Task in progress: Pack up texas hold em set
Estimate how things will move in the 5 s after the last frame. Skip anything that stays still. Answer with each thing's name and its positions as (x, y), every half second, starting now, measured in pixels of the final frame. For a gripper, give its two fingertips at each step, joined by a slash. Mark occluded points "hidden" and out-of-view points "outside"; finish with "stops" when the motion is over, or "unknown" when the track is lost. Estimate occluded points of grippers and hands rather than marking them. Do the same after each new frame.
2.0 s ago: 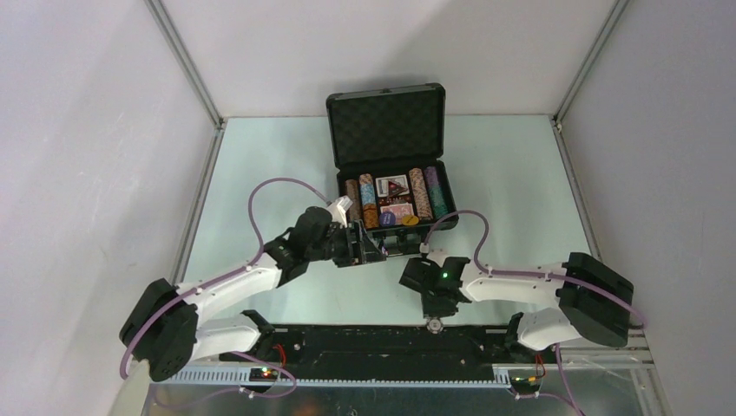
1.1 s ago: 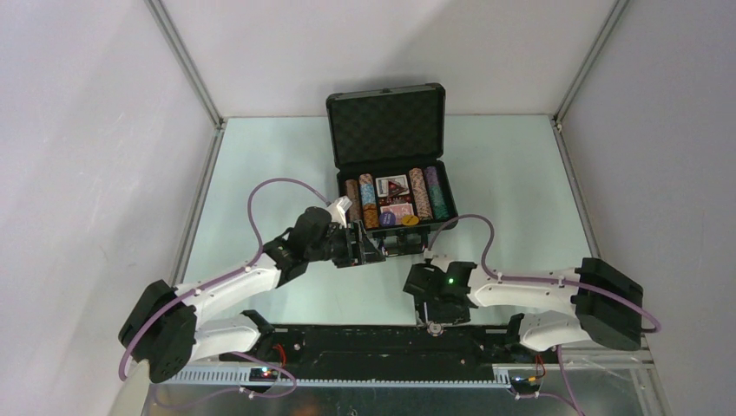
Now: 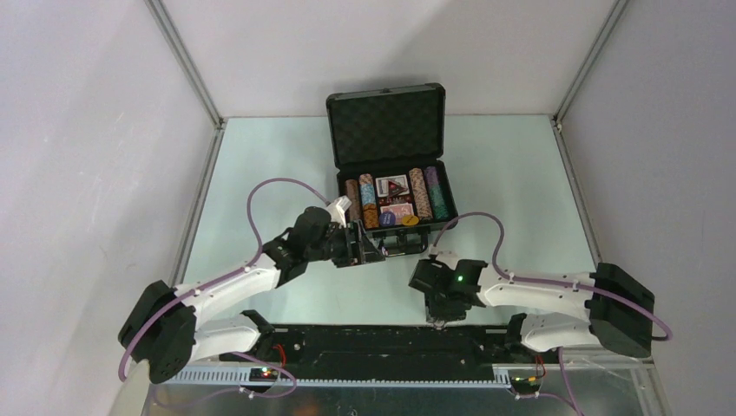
white-edged poker chip: (439, 323) (432, 257) hidden hidden hidden hidden hidden hidden (376, 230) (371, 219) (374, 218)
robot's left gripper: (368, 259)/(383, 256) (362, 254)/(377, 251) (376, 243)/(388, 240) (382, 243)/(391, 240) (385, 244)/(392, 241) (388, 244)/(392, 242) (391, 244)/(391, 244) (390, 244)/(390, 244) (373, 217)/(373, 217) stops
robot's right gripper: (431, 319)/(445, 318) (427, 254)/(441, 253) (404, 249)/(414, 242) (391, 250)/(399, 240) (388, 250)/(396, 239) (383, 251)/(390, 239) (381, 252)/(389, 241) (373, 258)/(393, 234) (400, 230)/(413, 225) (385, 226)/(389, 221) (380, 223)/(383, 220)

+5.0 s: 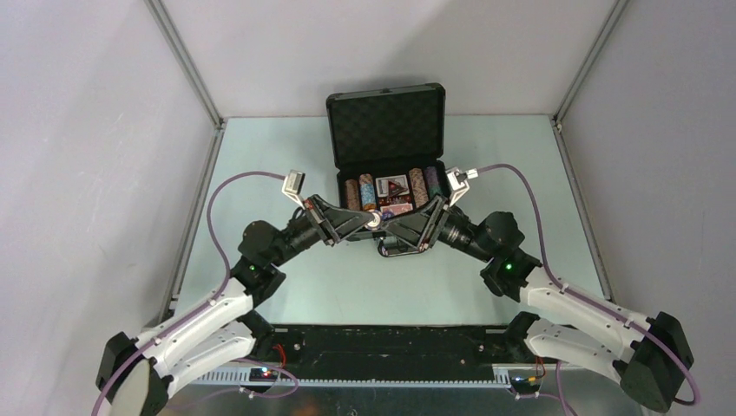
white-edged poker chip: (374, 218) (376, 219) (392, 209) (425, 193) hidden hidden hidden hidden hidden hidden hidden
robot's left gripper: (373, 214)/(373, 214) (375, 215)/(375, 215) (376, 215)/(377, 216) (353, 216)/(363, 213) (320, 217)/(341, 214) (306, 224)/(330, 219) stops
robot's right gripper: (381, 223)/(383, 220) (379, 221)/(380, 220) (386, 214)/(386, 214) (434, 189)/(434, 189) (431, 193)/(431, 193) (426, 209)/(426, 209) (429, 215)/(429, 215) (429, 213)/(429, 213) (428, 216)/(428, 216) (429, 218)/(429, 215) (431, 213)/(431, 207)

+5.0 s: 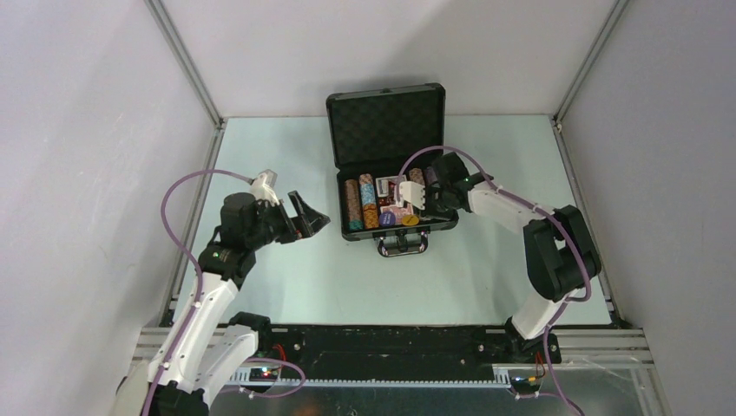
black poker case: (392, 167) (392, 167) (392, 167) (392, 167) (392, 167) (392, 167) (392, 167) (394, 174) (396, 185) (398, 195) (398, 199)
robot's right gripper: (430, 214)/(430, 208) (432, 201)/(433, 195) (418, 115)/(432, 107) (379, 74)/(397, 70) (375, 89)/(391, 85) (381, 88)/(387, 87) (384, 89)/(387, 88) (390, 102)/(393, 101) (395, 133)/(399, 132) (397, 185)/(403, 183) (402, 226)/(413, 223)

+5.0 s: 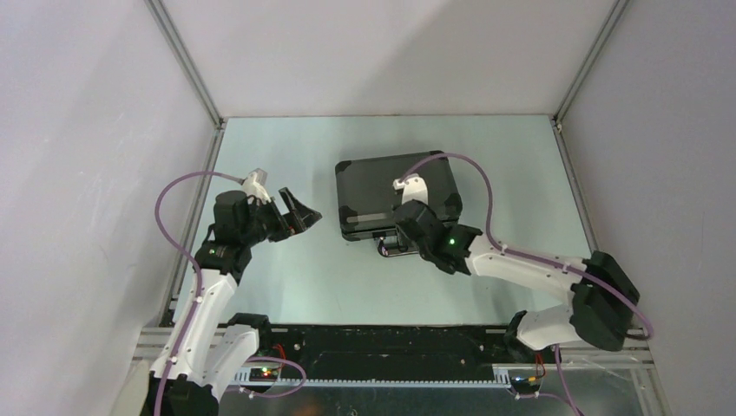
robot's left gripper: (296, 222)/(318, 214) (326, 209)/(350, 205) (367, 200)/(376, 200) (383, 201)/(391, 201) (387, 201)/(395, 201) stops
robot's right gripper: (401, 224)/(411, 221) (426, 235)/(441, 234) (437, 249)/(451, 249) (439, 254)/(452, 254) (427, 258)/(439, 257) (413, 260)/(418, 260) (402, 255)/(407, 255) (400, 255)/(405, 254) (401, 234)/(407, 233) stops

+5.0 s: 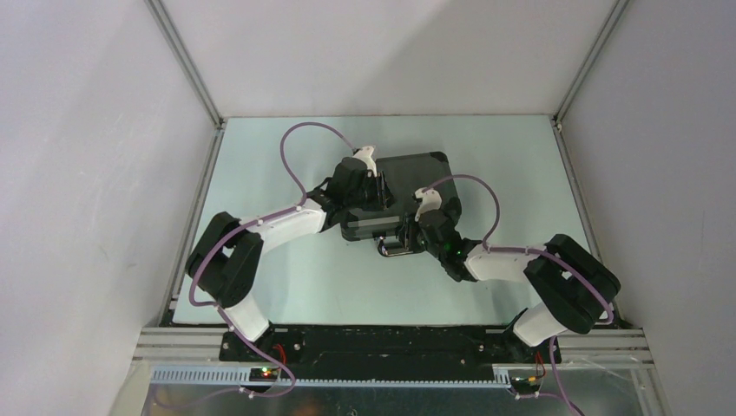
robot's left gripper: (389, 200)/(395, 201) (389, 200)/(395, 201) (389, 200)/(395, 201) (383, 192)/(396, 193) (348, 137)/(365, 133) (332, 143)/(355, 134) (331, 159)/(354, 149) (329, 169)/(354, 161) (325, 170)/(351, 163) (341, 173)/(368, 169) (343, 174)/(368, 171)
robot's right gripper: (400, 231)/(407, 230) (403, 228)/(410, 226) (410, 222)/(419, 221) (432, 222)/(443, 222) (450, 225)/(461, 228) (449, 227)/(468, 234) (453, 229)/(475, 242) (448, 227)/(471, 240) (448, 222)/(472, 233) stops

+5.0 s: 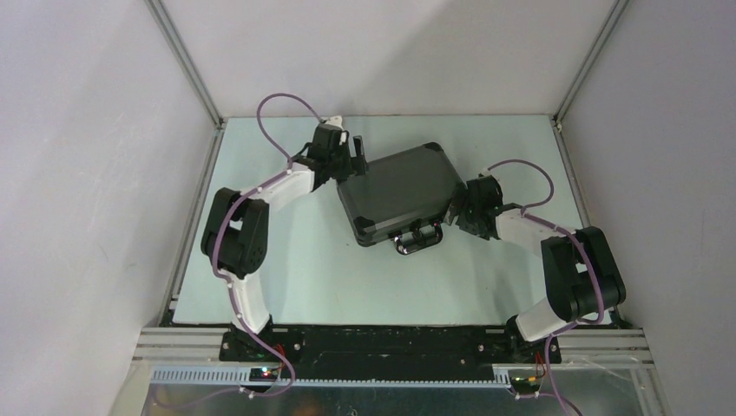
black poker case: (404, 197) (410, 200) (413, 201) (414, 202) (399, 203) (383, 210) stops
robot's left gripper: (342, 174)/(368, 171) (349, 186)/(375, 185) (364, 201)/(391, 201) (364, 216)/(391, 217) (358, 238)/(385, 238) (345, 250)/(371, 248) (331, 218)/(357, 209) (311, 217)/(334, 201) (310, 201)/(330, 183) (317, 194)/(336, 176) (326, 154)/(341, 137)
robot's right gripper: (447, 220)/(471, 230) (457, 218)/(481, 228) (470, 213)/(495, 223) (465, 200)/(491, 205) (439, 201)/(464, 202) (422, 209)/(446, 211) (415, 220)/(437, 222) (417, 227)/(438, 229) (428, 183)/(448, 189) (411, 162)/(425, 175) (385, 139)/(395, 151)

